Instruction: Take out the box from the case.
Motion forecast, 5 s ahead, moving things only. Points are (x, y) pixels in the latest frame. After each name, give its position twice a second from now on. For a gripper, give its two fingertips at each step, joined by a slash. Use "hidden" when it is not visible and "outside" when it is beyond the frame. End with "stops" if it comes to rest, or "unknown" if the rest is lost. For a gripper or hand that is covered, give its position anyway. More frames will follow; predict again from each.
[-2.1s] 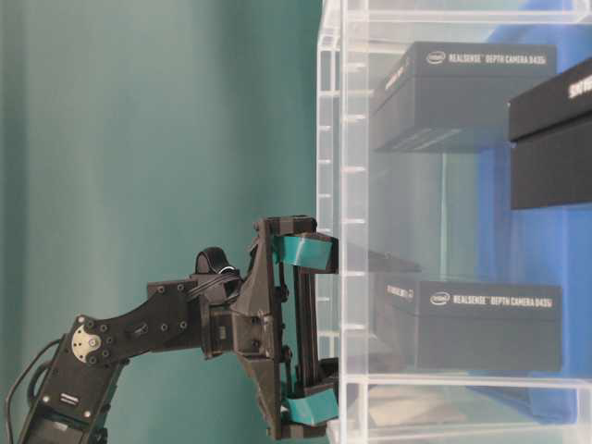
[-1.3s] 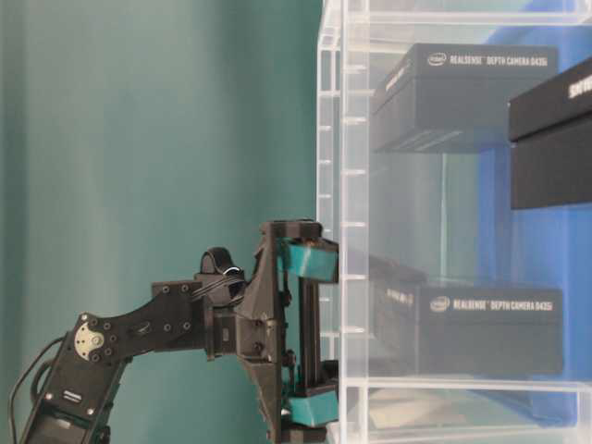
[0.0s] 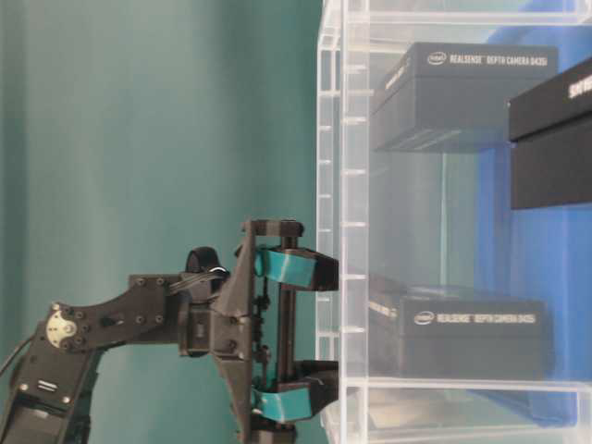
black RealSense camera box: (448, 333) (351, 333) (254, 332) (203, 339) (181, 342) (181, 342) (182, 343) (182, 343) (174, 364) (163, 390) (153, 416)
robot's left gripper: (392, 356)/(394, 292) (326, 343)/(327, 278) (220, 356)/(217, 290) (155, 367)/(151, 300) (154, 367)/(150, 300) (154, 367)/(150, 300) (154, 367)/(150, 300) (154, 367)/(150, 300) (145, 369)/(140, 296) (112, 425)/(105, 328) outside/(60, 392)

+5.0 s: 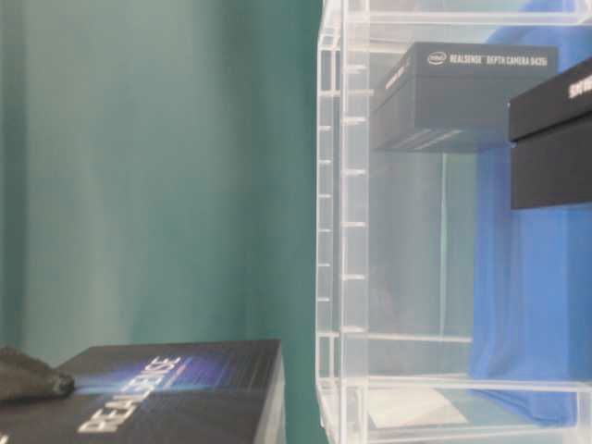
black RealSense camera box: (153, 416) (153, 416) (200, 415) (359, 423) (504, 428) (553, 425) (562, 421) stops
robot's left gripper: outside/(59, 393) outside/(56, 396) outside/(67, 397) outside/(281, 412) outside/(487, 442) outside outside/(569, 386) outside/(554, 372) outside/(320, 348) outside/(196, 359) outside

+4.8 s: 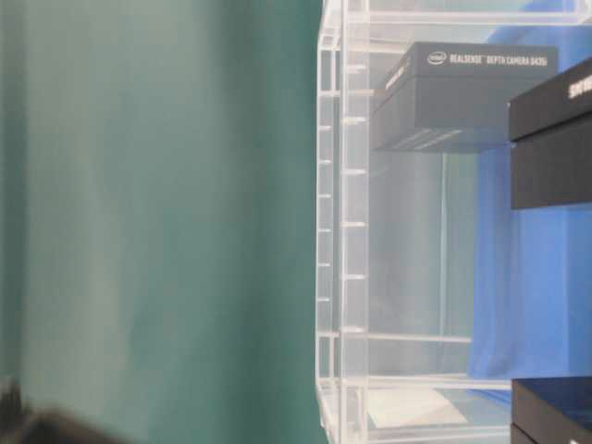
robot's right gripper: outside outside outside outside outside outside (289, 123)/(306, 29) (300, 155)/(317, 59) (301, 155)/(316, 59) (301, 155)/(316, 60) (307, 156)/(321, 61)

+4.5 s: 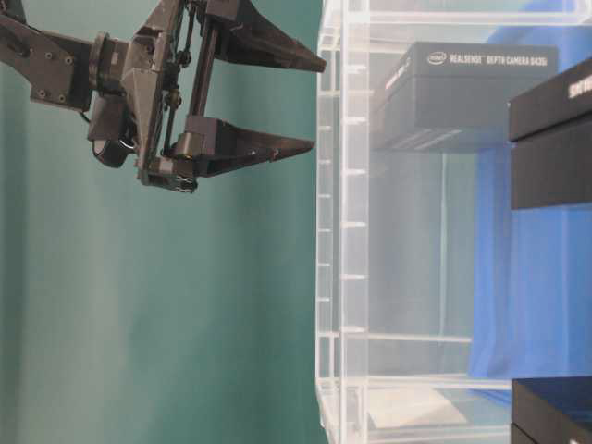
black RealSense camera box: (459, 98) (459, 98) (459, 98) (459, 98) (459, 98) (459, 98) (460, 95) (448, 94) (407, 89) (339, 82) (271, 74)
robot's right gripper: (301, 155)/(316, 60) (307, 156)/(322, 61) (343, 156)/(355, 60) (381, 159)/(392, 63) (407, 164)/(415, 68) (410, 154)/(418, 81) (409, 153)/(416, 82) (404, 148)/(410, 76) (347, 140)/(351, 68) (269, 129)/(274, 56) (205, 126)/(209, 53)

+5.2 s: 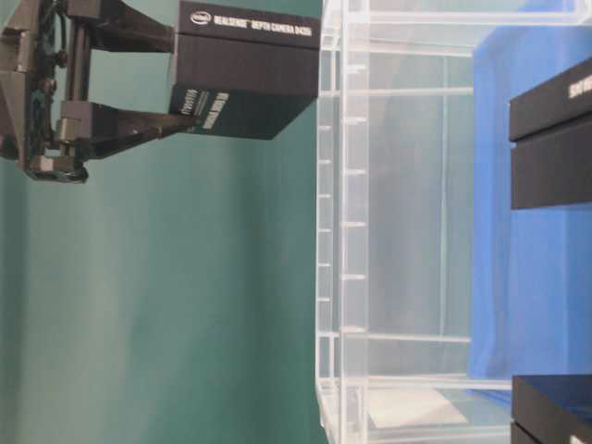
black RealSense camera box: (241, 71) (238, 71) (234, 71) (227, 64) (219, 54) (203, 32) (199, 15) (374, 5) (451, 4) (521, 3) (555, 3)
robot's right gripper: (185, 120)/(189, 47) (178, 120)/(182, 47) (177, 120)/(181, 47) (177, 120)/(181, 47) (163, 109)/(166, 24) (133, 68)/outside (125, 17)/outside outside outside outside outside

